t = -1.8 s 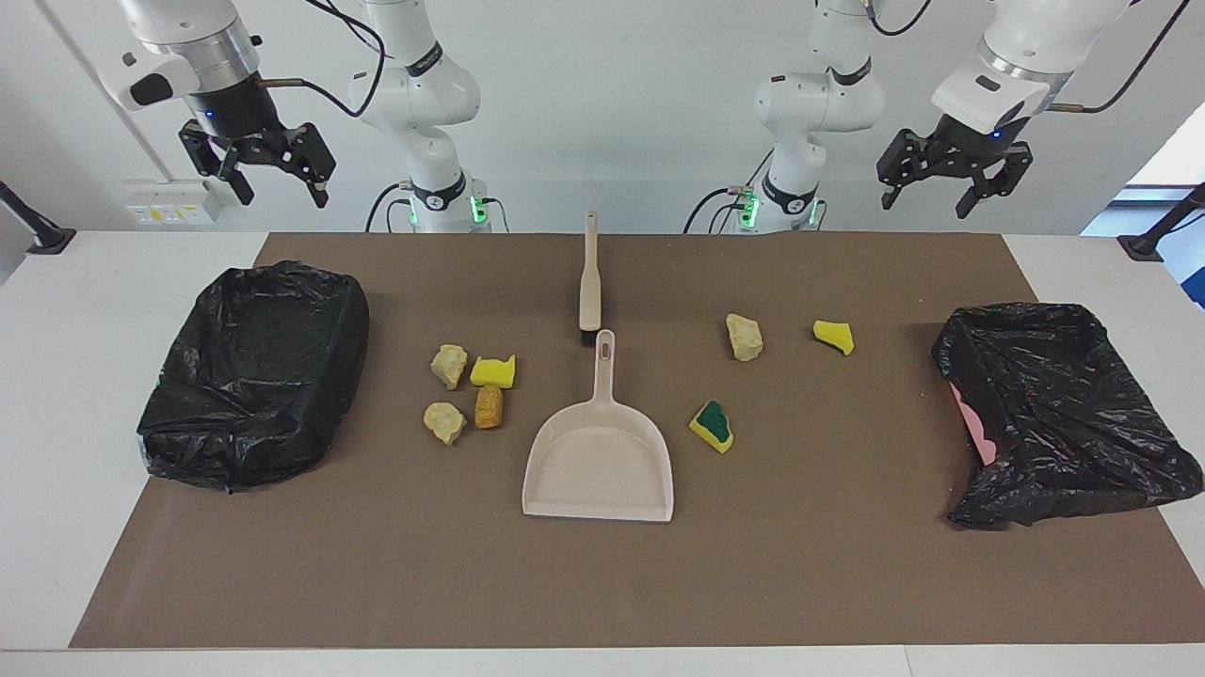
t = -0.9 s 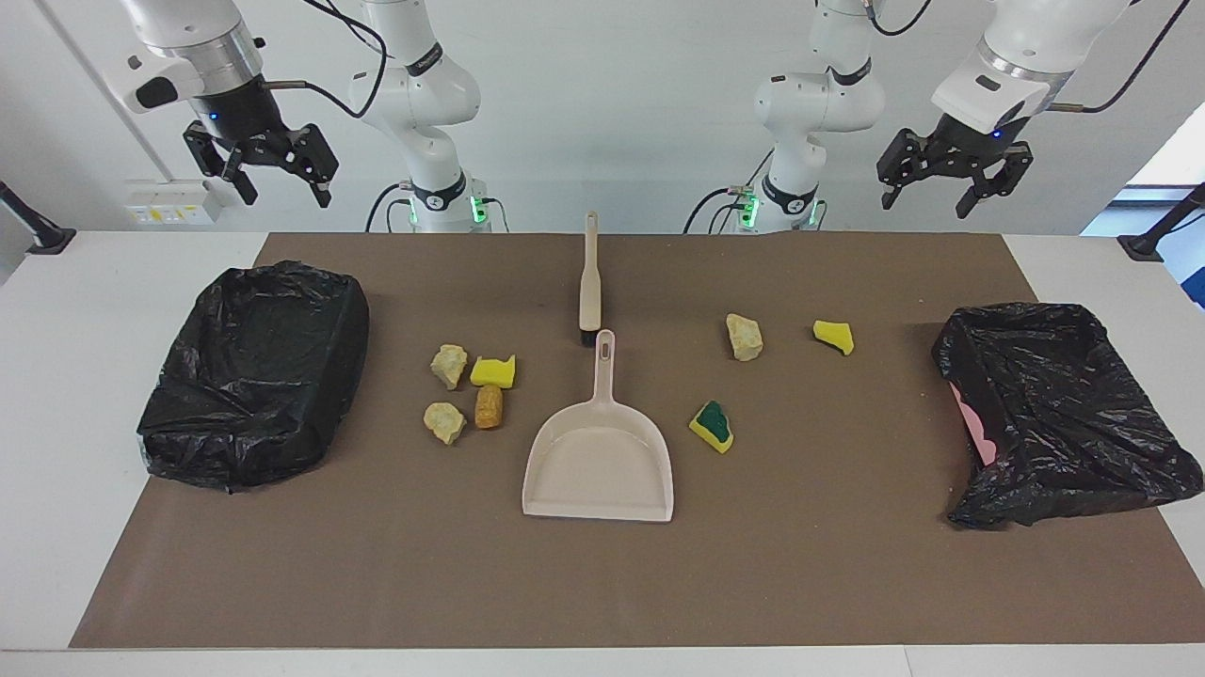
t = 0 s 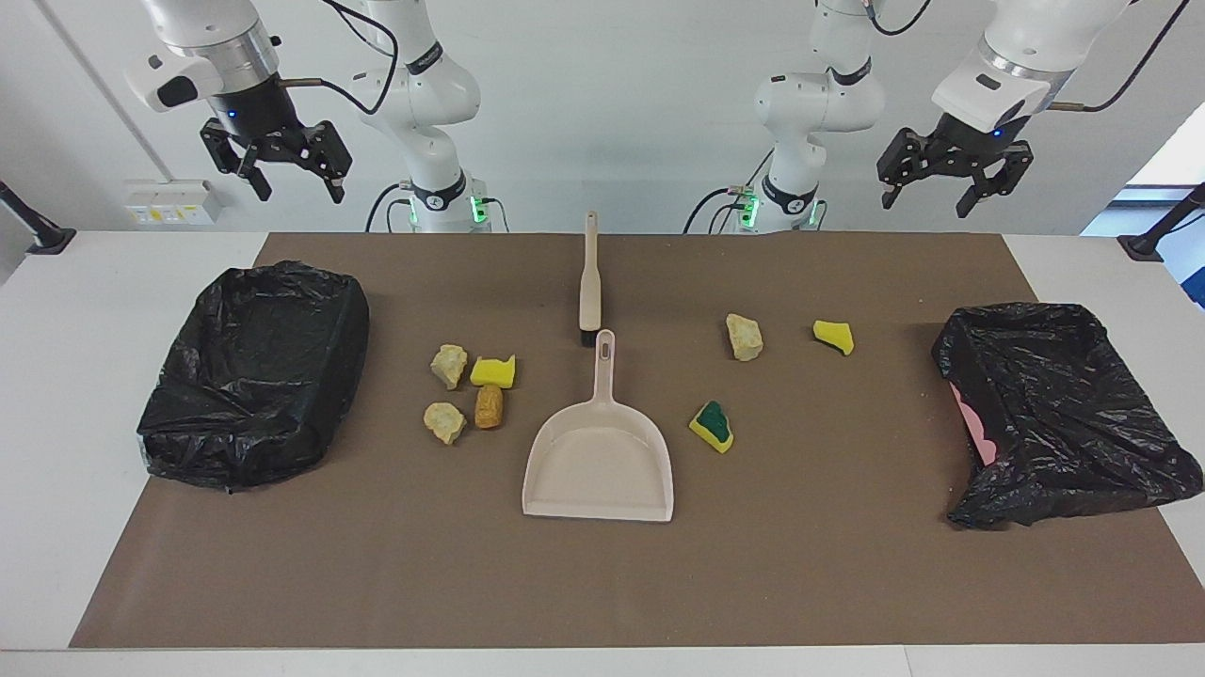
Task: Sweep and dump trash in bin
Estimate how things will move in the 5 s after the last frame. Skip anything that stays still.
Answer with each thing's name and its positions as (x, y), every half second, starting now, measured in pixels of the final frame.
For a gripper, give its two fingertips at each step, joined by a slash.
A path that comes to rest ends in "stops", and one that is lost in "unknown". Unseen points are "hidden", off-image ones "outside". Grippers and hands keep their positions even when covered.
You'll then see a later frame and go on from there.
robot's left gripper: (890, 204)/(959, 212) (890, 204)/(959, 212) (889, 204)/(958, 212) (882, 203)/(951, 212) (869, 201)/(939, 210) (850, 198)/(919, 208) (770, 189)/(835, 198) (668, 191)/(725, 198) (610, 208)/(659, 214) (574, 239)/(619, 243) (574, 243)/(615, 245)

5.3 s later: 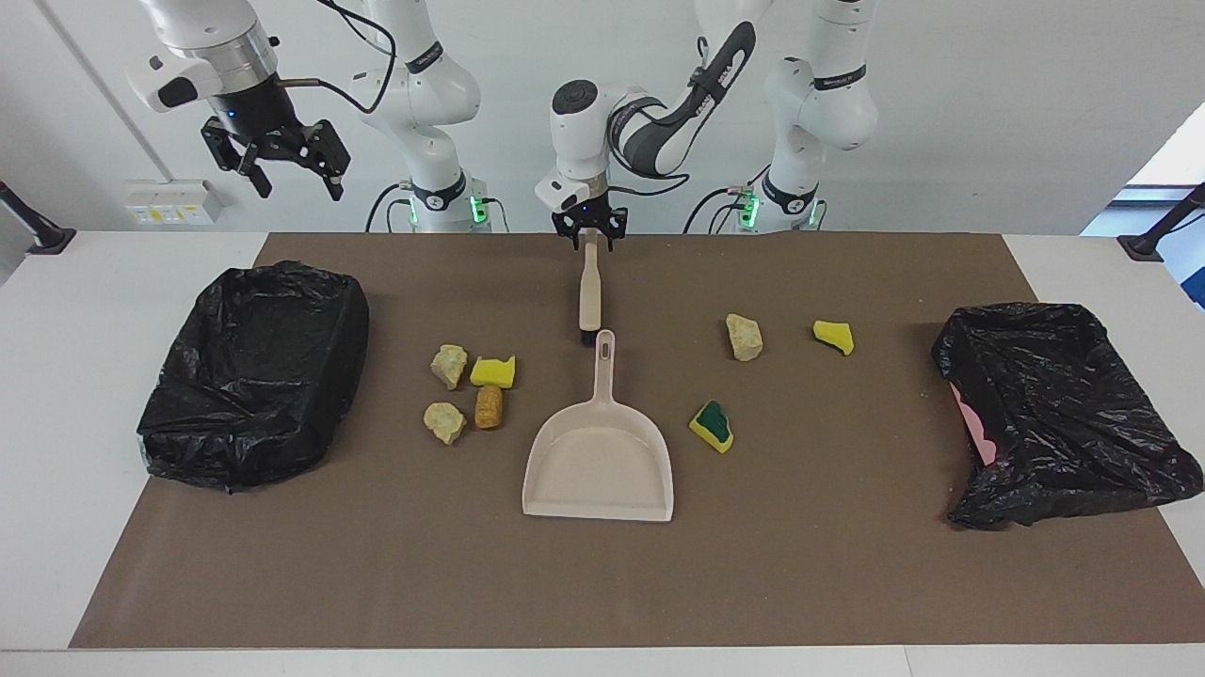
beige hand brush with black bristles: (589, 288) (589, 290) (614, 284) (668, 318) (697, 368) (712, 421) (709, 427) (710, 402) (751, 348) (797, 311) (832, 297)
green and yellow sponge piece: (712, 427) (712, 427) (712, 427) (712, 427) hidden hidden (716, 425) (716, 403) (736, 360) (746, 348) (745, 352)
robot's left gripper: (577, 249)/(606, 250) (585, 253)/(600, 253) (607, 245)/(619, 245) (645, 272)/(657, 269) (663, 339)/(675, 335) (677, 379)/(689, 376) (673, 374)/(685, 371) (693, 323)/(705, 320) (730, 288)/(742, 285) (776, 251)/(789, 248) (818, 247)/(831, 243)
robot's right gripper: (269, 193)/(335, 196) (269, 193)/(336, 196) (270, 193)/(336, 196) (314, 227)/(380, 229) (423, 312)/(484, 319) (486, 355)/(543, 362) (492, 353)/(548, 360) (528, 343)/(583, 346) (571, 360)/(623, 361) (575, 364)/(623, 364) (580, 372)/(597, 372)

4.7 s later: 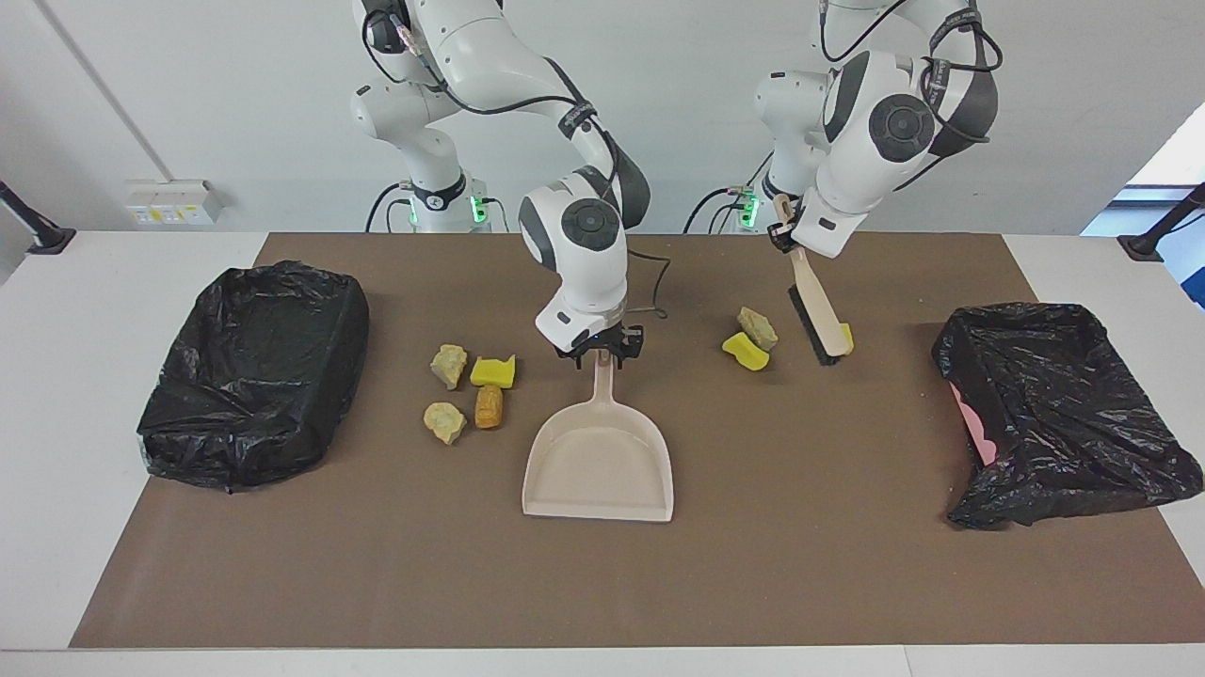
pale pink dustpan: (599, 451) (590, 431) (587, 411) (604, 388) (632, 353) (636, 353) (633, 355) (630, 355) stops
beige hand brush with black bristles: (811, 303) (844, 293) (867, 285) (847, 285) (785, 297) (768, 302) (759, 309) (726, 320) (675, 316) (665, 286) (685, 256)
green and yellow sponge piece: (746, 352) (745, 353) (744, 354) (741, 354) (725, 352) (707, 351) (696, 359) (670, 370) (632, 378) (619, 377) (614, 381)
beige bread chunk: (757, 327) (756, 328) (755, 329) (753, 330) (744, 332) (736, 332) (731, 334) (701, 341) (655, 344) stops
yellow sponge piece: (834, 335) (834, 335) (834, 335) (824, 337) (783, 348) (765, 354) (754, 360) (717, 373) (667, 379) (651, 377) (651, 380)
robot's left gripper: (794, 250)/(808, 246) (829, 244)/(841, 238) (829, 242)/(841, 237) (798, 253)/(809, 248) (759, 257)/(770, 254) (740, 265)/(752, 263) (739, 269)/(750, 266) (705, 283)/(717, 281) (652, 269)/(664, 269) (648, 240)/(660, 240) (667, 207)/(680, 205)
robot's right gripper: (581, 366)/(614, 367) (574, 371)/(591, 370) (526, 329)/(542, 320) (532, 338)/(540, 324) (545, 335)/(550, 322) stops

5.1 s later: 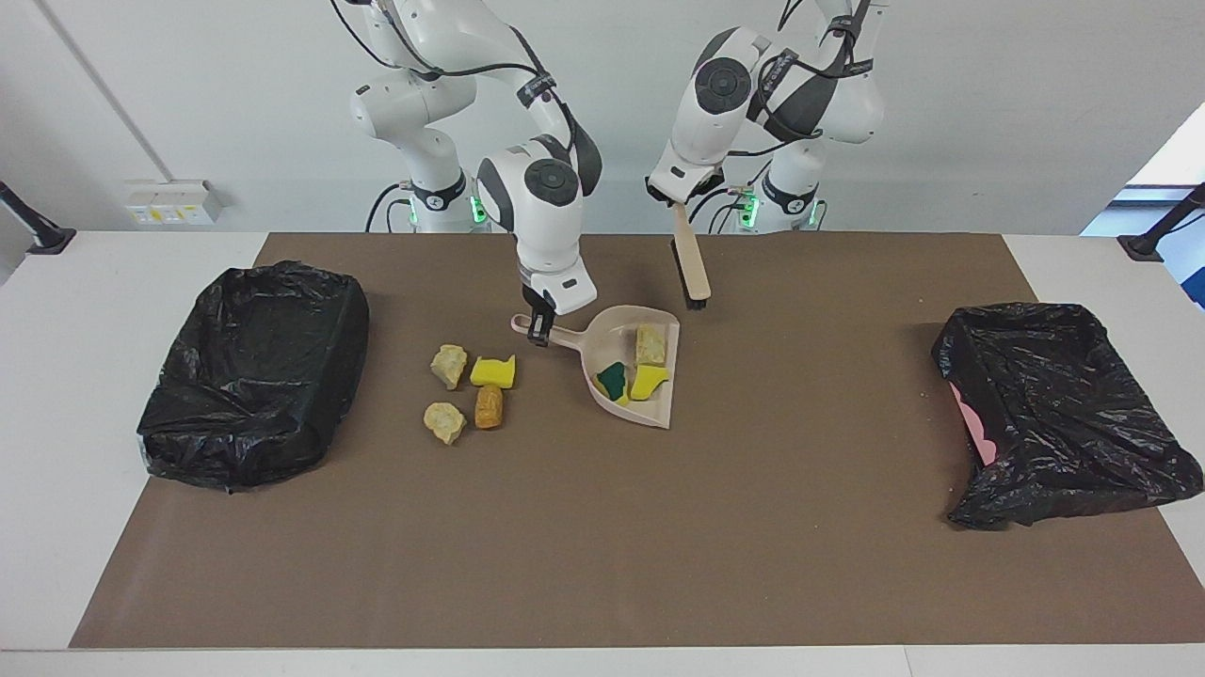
pale pink dustpan: (621, 361) (572, 368) (458, 345) (287, 314) (218, 307) (203, 310) (188, 303) (174, 283) (183, 276) (214, 270) (211, 263)
beige hand brush with black bristles: (687, 252) (669, 250) (651, 252) (648, 265) stops
green and yellow sponge piece: (612, 384) (555, 391) (434, 368) (268, 336) (204, 330) (211, 340) (206, 336) (200, 317) (217, 310) (271, 310) (306, 327)
beige bread chunk: (651, 344) (602, 353) (484, 328) (317, 297) (255, 292) (276, 305) (311, 327) stops
yellow sponge piece: (648, 382) (596, 393) (477, 372) (310, 334) (249, 330) (264, 341) (270, 357) (250, 352) stops
robot's left gripper: (669, 204)/(681, 202) (648, 213)/(660, 212) (634, 219)/(645, 218) (634, 230)/(645, 229) (626, 230)/(653, 228) (628, 239)/(674, 241) (688, 237)/(744, 242) (739, 232)/(802, 238) (842, 212)/(909, 219) (876, 207)/(943, 212) (891, 209)/(959, 215)
robot's right gripper: (542, 345)/(546, 331) (475, 336)/(484, 322) (320, 301)/(333, 288) (175, 275)/(189, 262) (99, 267)/(111, 253) (81, 277)/(90, 261) (64, 270)/(72, 254) (56, 235)/(64, 221) (79, 219)/(86, 205) (114, 214)/(120, 199) (124, 209)/(130, 195)

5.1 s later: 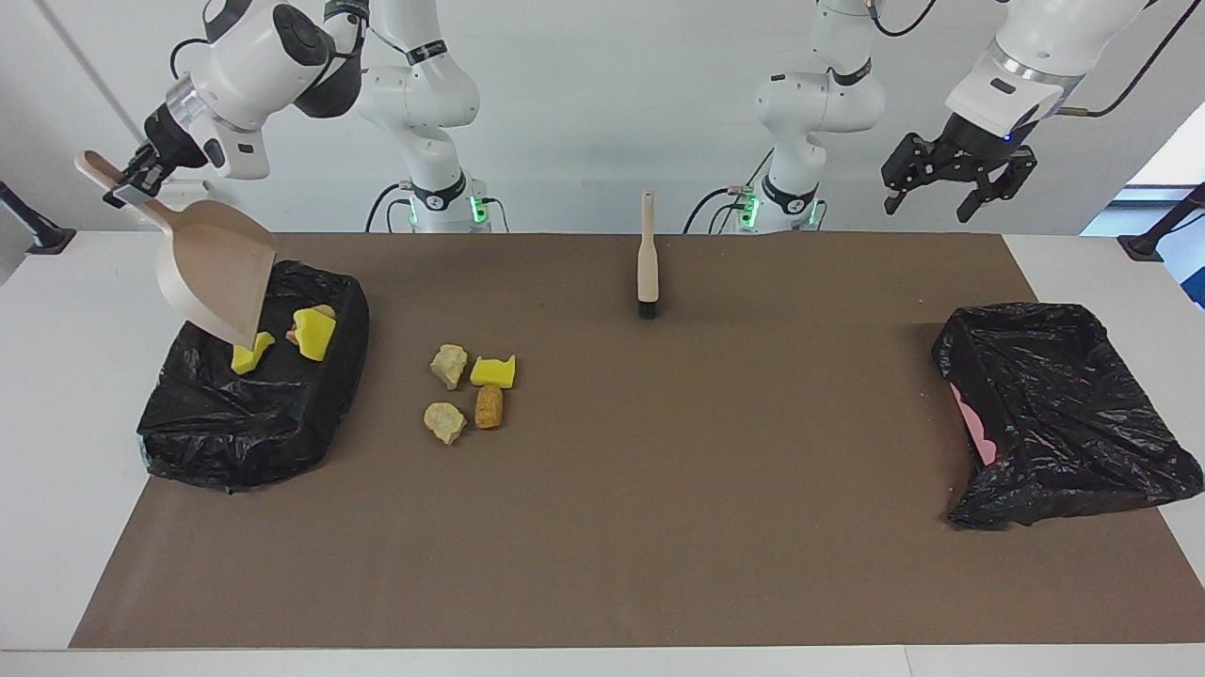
pale pink dustpan: (207, 261) (225, 256) (260, 274) (360, 328) (486, 387) (585, 431) (651, 455) (665, 459) stops
robot's left gripper: (893, 210)/(960, 217) (901, 211)/(969, 217) (899, 213)/(967, 219) (900, 211)/(969, 217) (899, 210)/(969, 216) (897, 209)/(967, 215) (897, 209)/(966, 215) (897, 207)/(967, 214) (879, 201)/(949, 210) (866, 236)/(937, 244) (773, 323)/(837, 332)
robot's right gripper: (113, 203)/(120, 189) (108, 182)/(124, 172) (223, 209)/(245, 204) (351, 255)/(373, 252) (477, 299)/(496, 299) (592, 341)/(610, 342) (646, 370)/(664, 370) (647, 378)/(674, 378) (631, 351)/(685, 351) (612, 263)/(664, 263) (619, 210)/(665, 207)

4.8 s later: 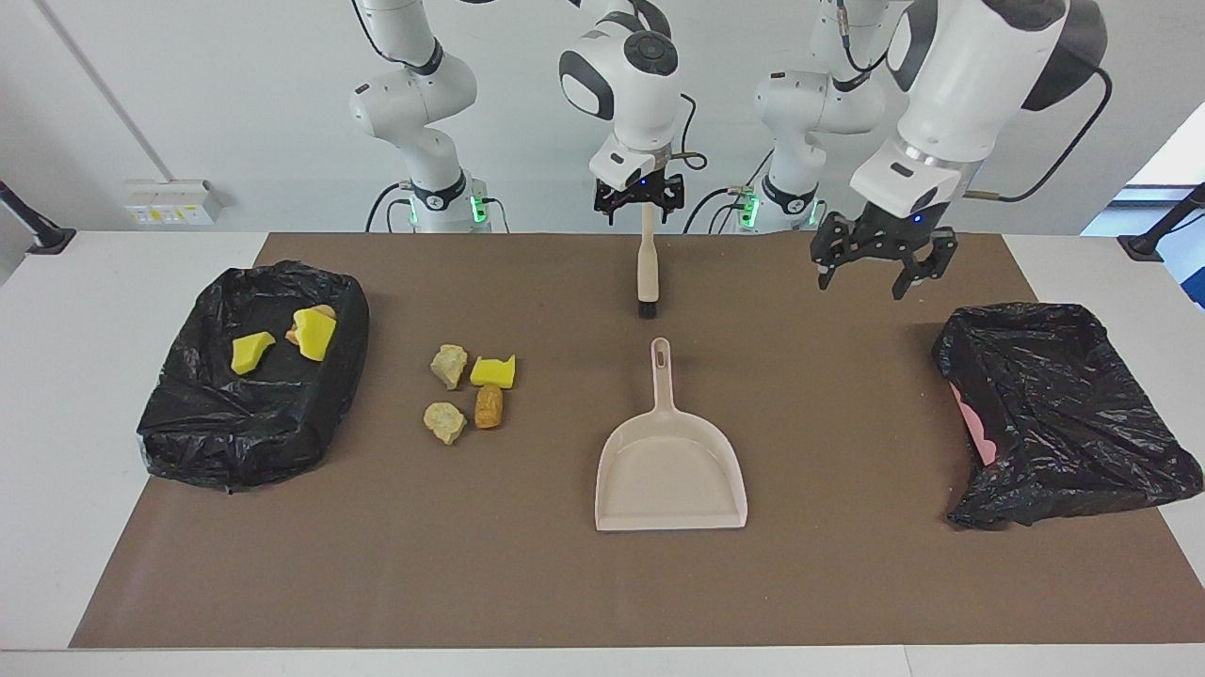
pale pink dustpan: (670, 461) (670, 461) (670, 461) (670, 461) (670, 461) (670, 461) (670, 461) (669, 461) (665, 460) (665, 453) (665, 431)
robot's left gripper: (825, 286)/(894, 294) (711, 347)/(771, 355) (652, 379)/(707, 383) (650, 393)/(703, 393) (645, 397)/(693, 398) (644, 393)/(675, 394) (650, 396)/(673, 397) (657, 399)/(675, 400) (673, 388)/(690, 392) (702, 376)/(716, 387) (710, 365)/(720, 378)
robot's right gripper: (612, 224)/(660, 223) (620, 210)/(664, 208) (624, 216)/(666, 215) (623, 217)/(662, 216) (637, 220)/(647, 220) (636, 228)/(641, 228) (635, 234)/(639, 234) (627, 237)/(647, 236) (627, 237)/(654, 237) (634, 237)/(653, 237) (638, 237)/(653, 237)

